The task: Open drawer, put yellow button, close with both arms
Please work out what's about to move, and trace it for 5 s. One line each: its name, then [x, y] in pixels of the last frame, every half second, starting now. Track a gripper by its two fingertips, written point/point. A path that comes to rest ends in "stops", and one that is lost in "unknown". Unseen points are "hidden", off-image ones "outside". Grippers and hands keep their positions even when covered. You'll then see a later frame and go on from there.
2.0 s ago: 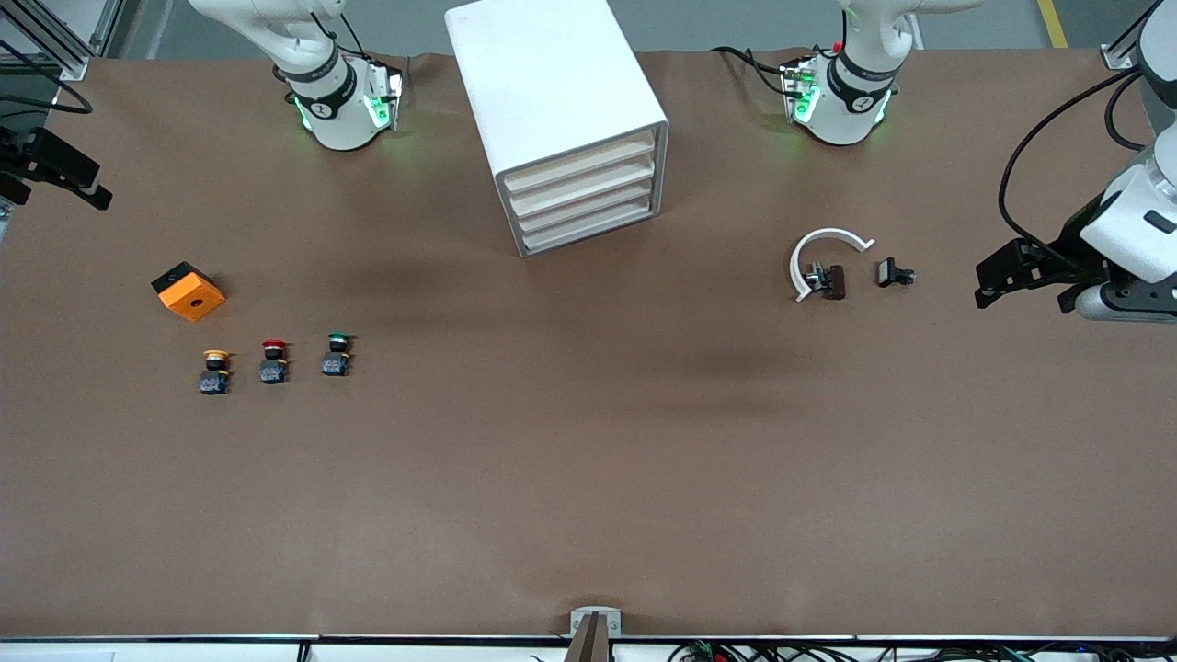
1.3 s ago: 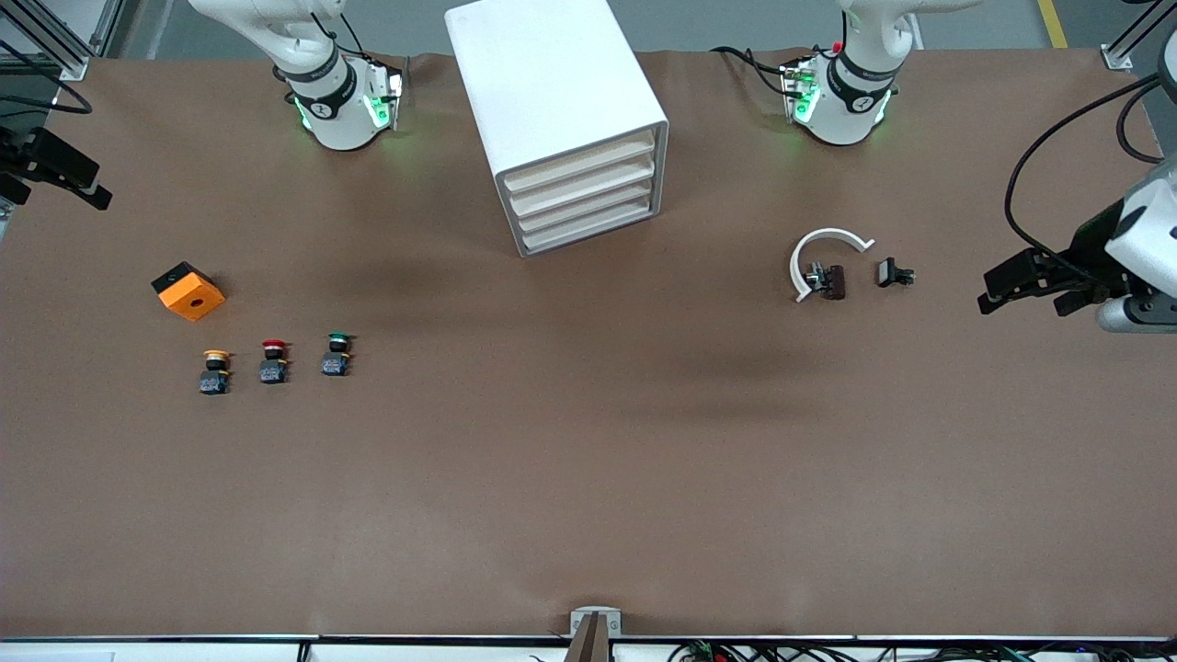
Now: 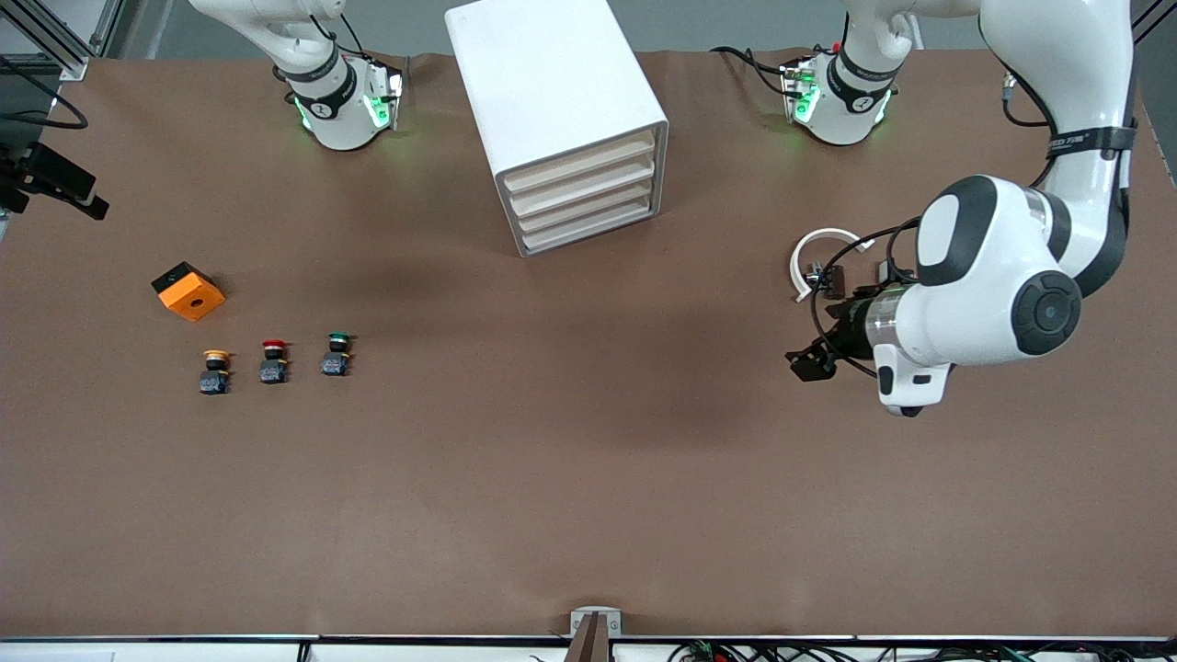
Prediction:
white drawer: [566, 114] [566, 114] [566, 114] [566, 114] [566, 114] [566, 114] [566, 114] [566, 114] [568, 117] [570, 122] [578, 142]
robot's left gripper: [791, 357]/[828, 314] [748, 310]/[780, 259] [712, 264]/[734, 211] [664, 235]/[676, 189] [655, 218]/[660, 178] [637, 192]/[641, 166] [631, 167]/[634, 145] [633, 151]/[634, 135] [632, 140]/[633, 135] [634, 144]/[634, 139] [644, 165]/[645, 160]
robot's right gripper: [28, 206]/[102, 213] [56, 245]/[126, 251] [68, 263]/[137, 269] [76, 279]/[141, 287] [71, 302]/[135, 308] [88, 353]/[148, 358] [115, 374]/[169, 378] [136, 386]/[185, 389] [164, 385]/[211, 388] [185, 376]/[230, 378] [202, 378]/[226, 379]

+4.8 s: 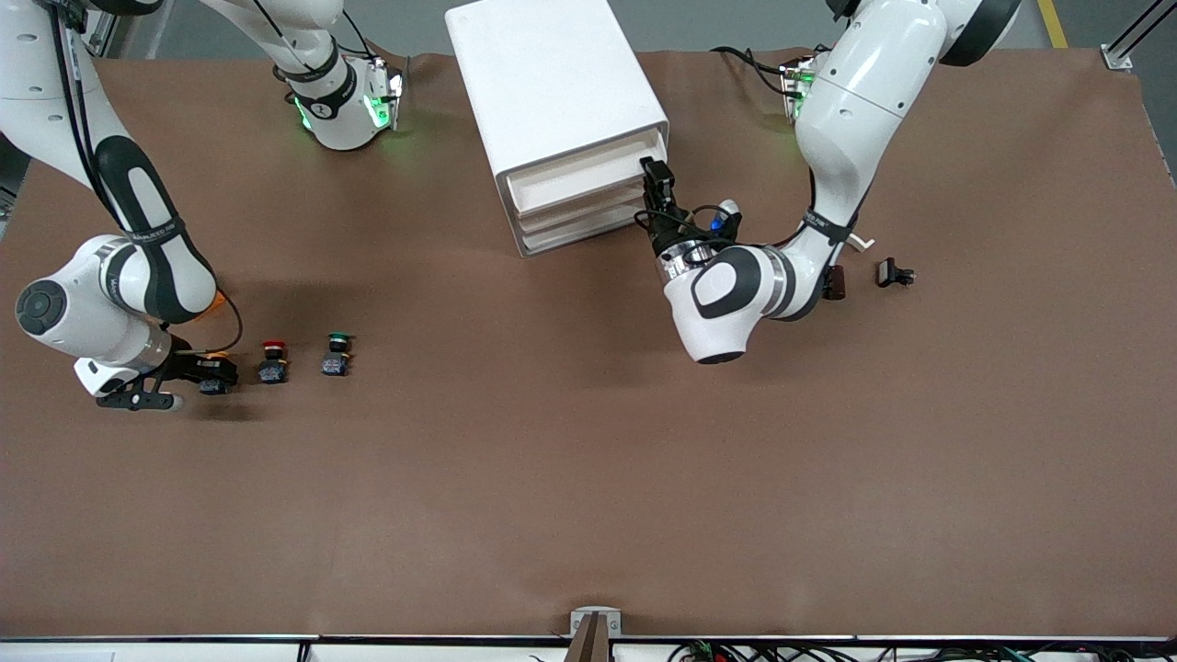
yellow push button: [215, 373] [215, 371] [186, 362] [248, 324] [346, 271] [447, 207] [516, 172] [565, 177] [595, 187] [614, 191] [633, 195]
white drawer: [576, 136] [583, 156] [588, 172] [592, 179] [596, 191] stops
robot's left gripper: [642, 158]/[643, 154] [650, 180]/[651, 176] [664, 198]/[665, 192] [669, 205]/[670, 199] [681, 219]/[683, 211] [681, 220]/[683, 211] [681, 235]/[684, 204] [684, 233]/[689, 199] [693, 233]/[702, 194] [707, 223]/[723, 172] [694, 259]/[725, 207]
robot's right gripper: [195, 378]/[230, 379] [206, 377]/[225, 378] [178, 366]/[198, 371] [233, 328]/[252, 340] [334, 271]/[351, 289] [438, 205]/[450, 226] [506, 159]/[513, 182] [556, 177]/[562, 201] [596, 168]/[601, 191] [623, 173]/[628, 194] [622, 189]/[626, 210]

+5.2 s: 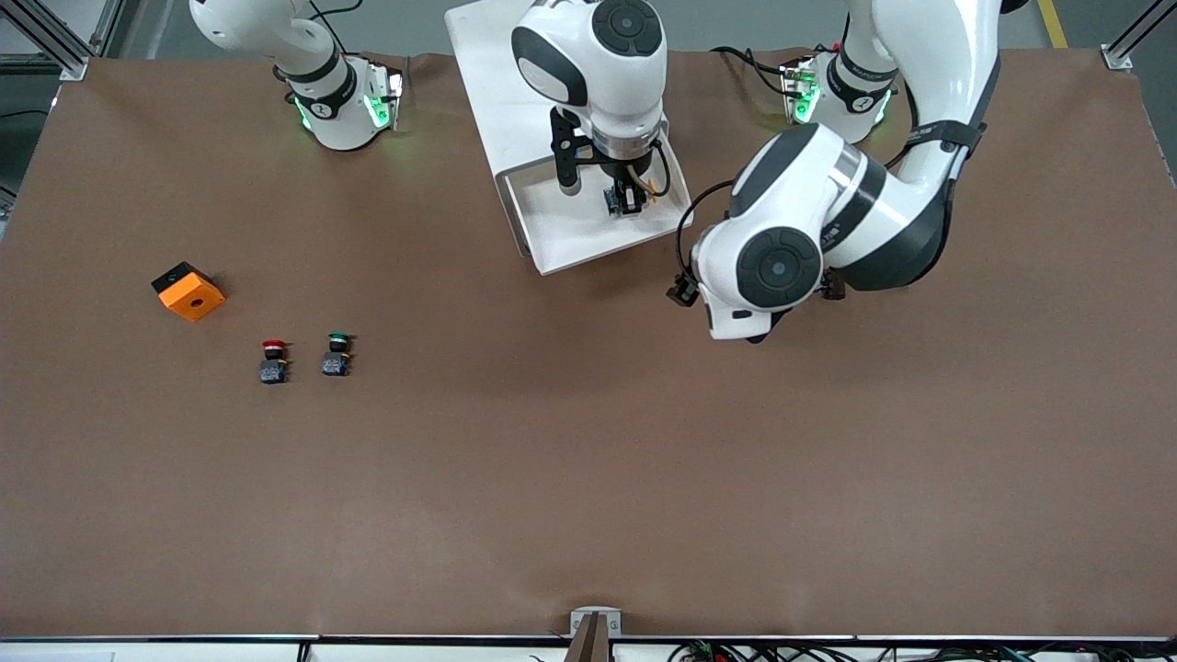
robot's left gripper: [683, 276]/[720, 227] [634, 303]/[682, 266] [619, 315]/[671, 287] [618, 322]/[673, 300] [626, 338]/[680, 319] [646, 351]/[699, 331] [645, 348]/[698, 328] [630, 341]/[683, 324] [603, 313]/[656, 299] [591, 288]/[643, 273] [576, 266]/[627, 249]
robot's right gripper: [621, 191]/[625, 213] [620, 196]/[623, 218] [620, 198]/[623, 225] [619, 186]/[630, 234] [614, 185]/[647, 226] [591, 195]/[638, 225] [568, 201]/[620, 228] [498, 195]/[558, 222] [394, 235]/[459, 257] [253, 282]/[323, 291] [149, 257]/[220, 265]

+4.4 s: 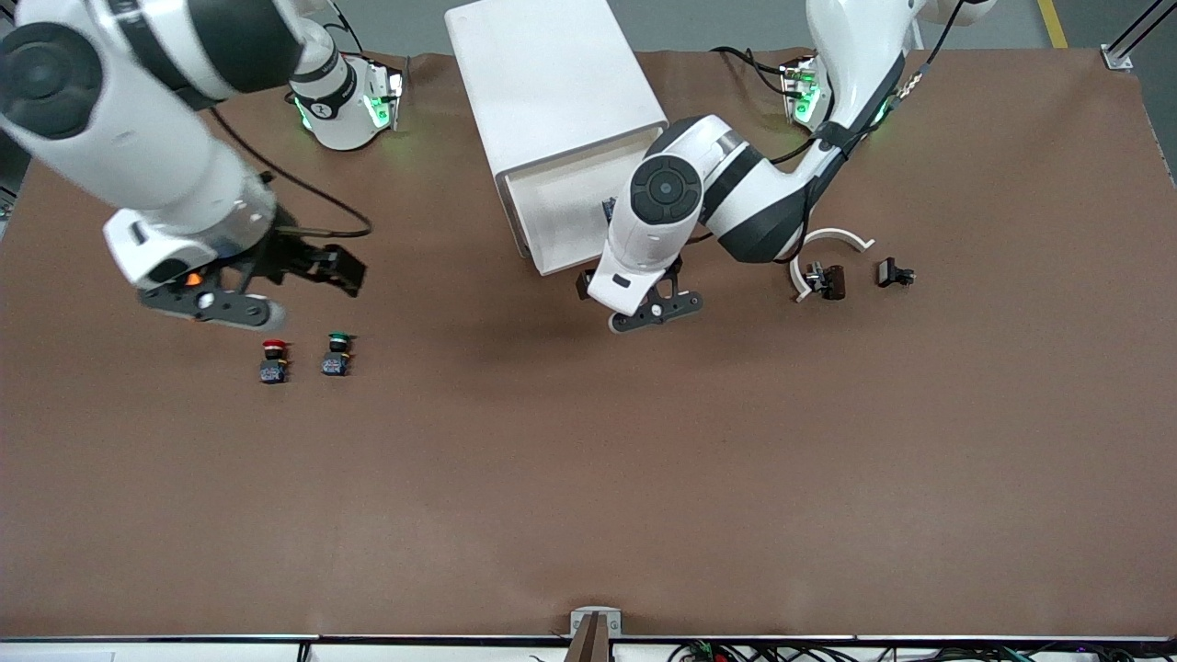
yellow push button: [627, 210] [623, 198] [618, 186] hidden hidden hidden hidden hidden hidden hidden hidden
white drawer: [596, 191] [591, 179] [587, 167] [580, 150] [572, 128] [566, 114] stops
robot's left gripper: [595, 293]/[647, 279] [578, 269]/[629, 253] [568, 252]/[618, 236] [561, 230]/[610, 213] [553, 213]/[601, 196] [546, 194]/[593, 176] [547, 196]/[594, 178] [582, 253]/[630, 231] [635, 298]/[686, 279] [766, 320]/[823, 304] [908, 293]/[972, 287]
robot's right gripper: [279, 278]/[349, 289] [168, 262]/[239, 271] [78, 227]/[153, 235] [66, 211]/[140, 217] [62, 204]/[137, 210] [64, 202]/[140, 207] [69, 205]/[144, 210] [80, 209]/[155, 212] [92, 213]/[167, 216] stops

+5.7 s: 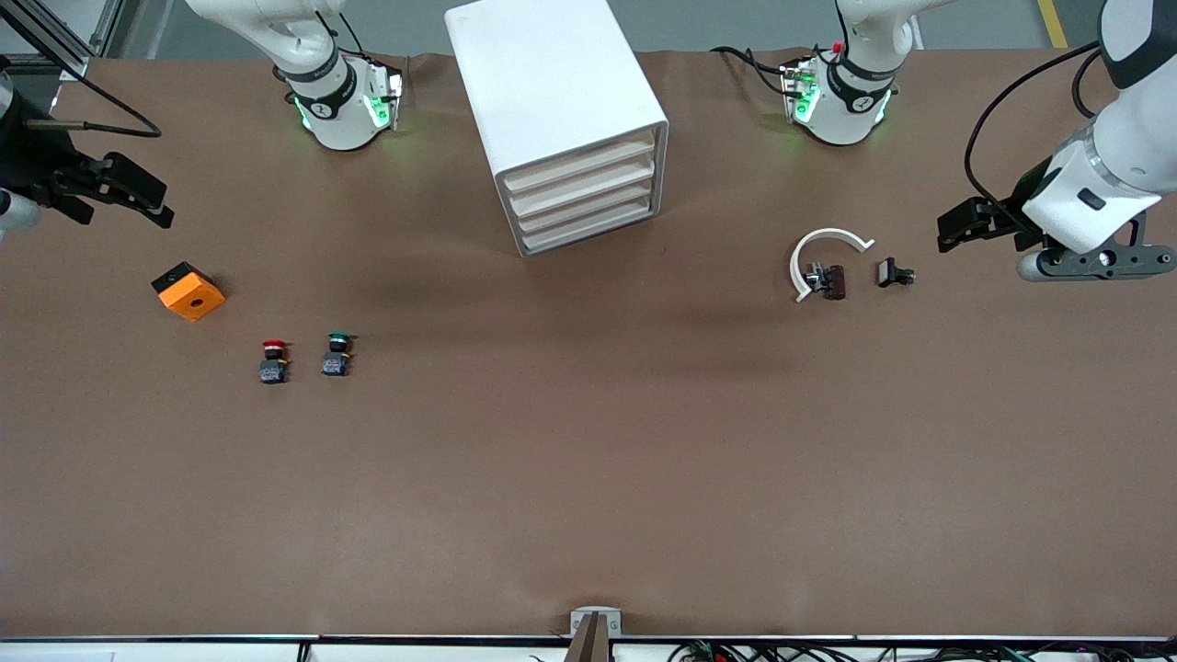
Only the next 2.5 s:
robot's left gripper: [942, 247]/[1012, 245] [937, 246]/[1007, 245] [944, 246]/[1015, 245] [955, 237]/[1028, 236] stops
robot's right gripper: [93, 217]/[167, 221] [89, 214]/[163, 218] [53, 214]/[127, 218] stops

